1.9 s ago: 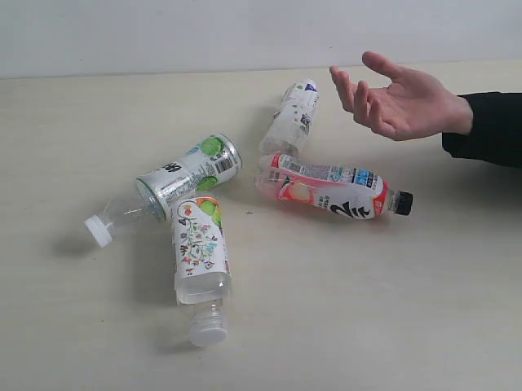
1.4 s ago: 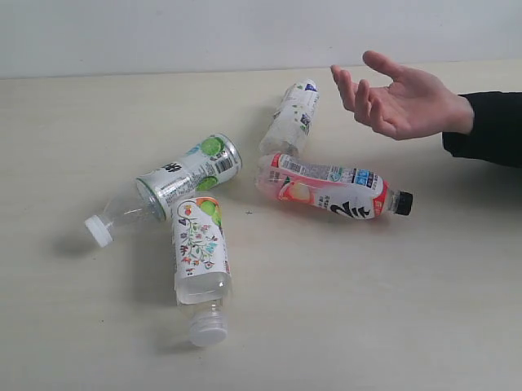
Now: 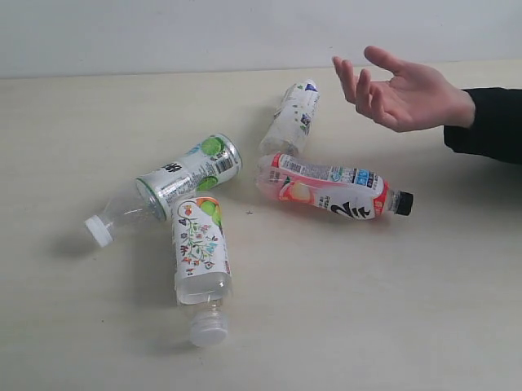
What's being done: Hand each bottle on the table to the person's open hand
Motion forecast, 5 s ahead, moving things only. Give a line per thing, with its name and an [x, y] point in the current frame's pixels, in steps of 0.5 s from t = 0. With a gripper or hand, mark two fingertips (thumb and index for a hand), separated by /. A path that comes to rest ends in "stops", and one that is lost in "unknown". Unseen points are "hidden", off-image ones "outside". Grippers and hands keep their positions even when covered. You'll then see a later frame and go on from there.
pink-label bottle with black cap: [330, 187] [330, 187] [330, 187] [330, 187] [330, 187] [330, 187] [330, 187] [330, 187] [330, 187] [341, 198] [374, 180]
person's hand: [367, 51]/[335, 59] [364, 51]/[332, 56] [362, 50]/[330, 53] [361, 49]/[329, 51] [359, 51]/[329, 53] [357, 54]/[329, 55] [357, 54]/[328, 55] [357, 54]/[328, 56] [357, 55]/[329, 57] [354, 57]/[326, 60] [357, 58]/[326, 66]
robot's right gripper: outside [471, 211]/[476, 210] [343, 238]/[351, 235] [331, 235]/[342, 227] [336, 212]/[350, 172] [312, 197]/[323, 154] [306, 192]/[321, 147] [318, 201]/[331, 154] [323, 217]/[330, 167] [329, 228]/[334, 189] [347, 217]/[360, 177]

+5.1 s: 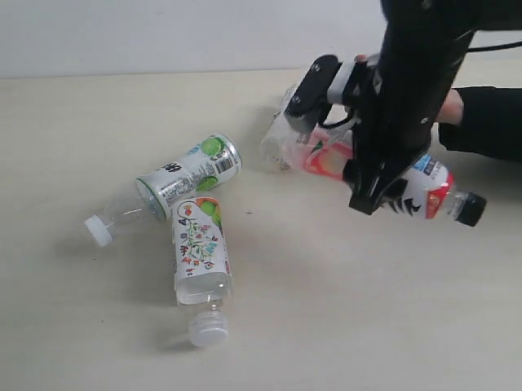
pink-label bottle with black cap: [382, 174] [467, 54] [430, 51] [398, 119] [396, 119] [386, 116] [384, 111] [374, 105] [360, 86] hidden hidden
person's hand: [357, 59]/[326, 67] [361, 67]/[323, 81] [370, 77]/[329, 98] [371, 83]/[335, 107] [371, 82]/[329, 104] [372, 79]/[327, 96] [376, 74]/[320, 89] [382, 70]/[317, 97] [378, 62]/[331, 99] outside outside
robot's right gripper: [357, 208]/[374, 168] [433, 12]/outside [375, 80]/[427, 64] [366, 137]/[411, 122] [360, 139]/[419, 119] [353, 138]/[420, 115] [358, 131]/[424, 106] [393, 64]/[451, 46] outside outside outside

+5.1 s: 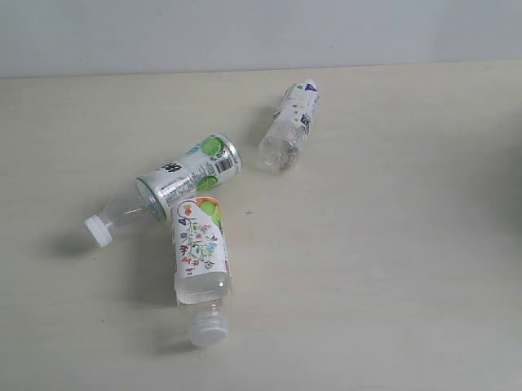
person's hand: outside outside [488, 2]/[468, 39] [430, 37]/[397, 73] [354, 84]/[302, 118] stops
robot's right gripper: outside outside outside outside outside outside [388, 152]/[438, 140] [186, 156]/[242, 168] [221, 91]/[281, 95] [260, 72]/[312, 78] [271, 82]/[318, 91]

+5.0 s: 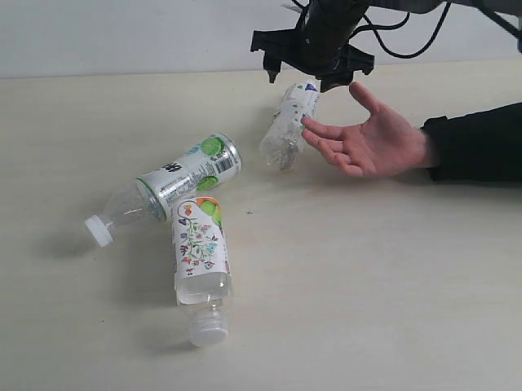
clear bottle with white and blue label: [291, 124] [287, 124] [290, 111] [294, 93] [312, 81] [359, 80] [398, 84] [382, 115] [367, 145] stops
person's hand: [353, 85]/[303, 120] [353, 86]/[302, 120] [354, 86]/[307, 119] [355, 86]/[314, 117] [355, 87]/[317, 116] [355, 88]/[310, 117] [354, 90]/[304, 117] [355, 90]/[306, 119] [356, 91]/[309, 120] [356, 90]/[308, 114] [356, 89]/[308, 113]
robot's right gripper: [273, 80]/[320, 89] [262, 95]/[309, 104] [271, 108]/[318, 113] [277, 103]/[315, 106] [281, 32]/[324, 32] [323, 44]/[370, 34] [347, 93]/[398, 82] [331, 127]/[376, 117] [325, 139]/[366, 125] [326, 139]/[366, 123] [318, 141]/[372, 121]

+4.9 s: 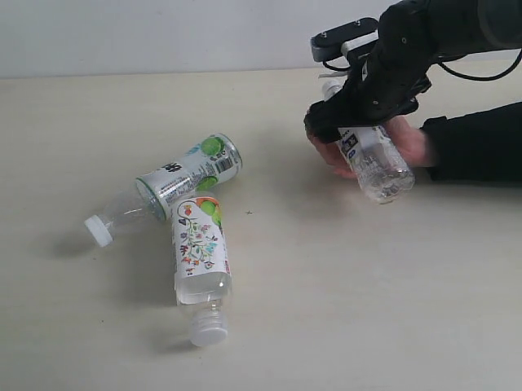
clear bottle with white and blue label: [368, 147] [366, 147] [387, 98] hidden hidden hidden hidden hidden hidden hidden hidden
person's hand: [356, 90]/[308, 113] [357, 87]/[309, 112] [373, 43]/[333, 72] outside outside outside outside [351, 62]/[295, 87] [335, 81]/[286, 114] stops
robot's right gripper: [319, 141]/[371, 121] [318, 117]/[379, 95] [421, 56]/[425, 55] outside outside outside outside outside outside outside outside

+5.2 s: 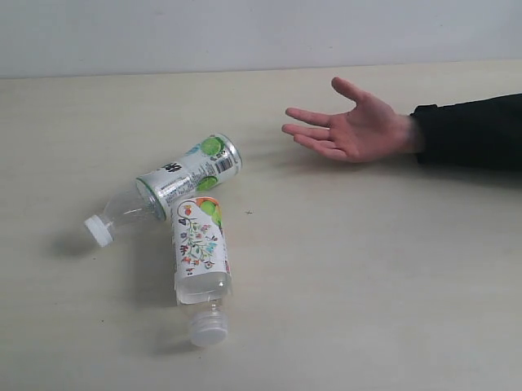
lime-label bottle with white cap: [170, 187] [170, 187] [170, 187] [170, 187] [170, 187] [170, 187] [170, 187] [170, 187] [166, 186] [159, 183] [152, 181]
robot's left gripper: outside outside outside outside outside outside outside [45, 131]/[45, 132] [144, 136]/[167, 162] [160, 143]/[185, 175] [161, 146]/[186, 178]

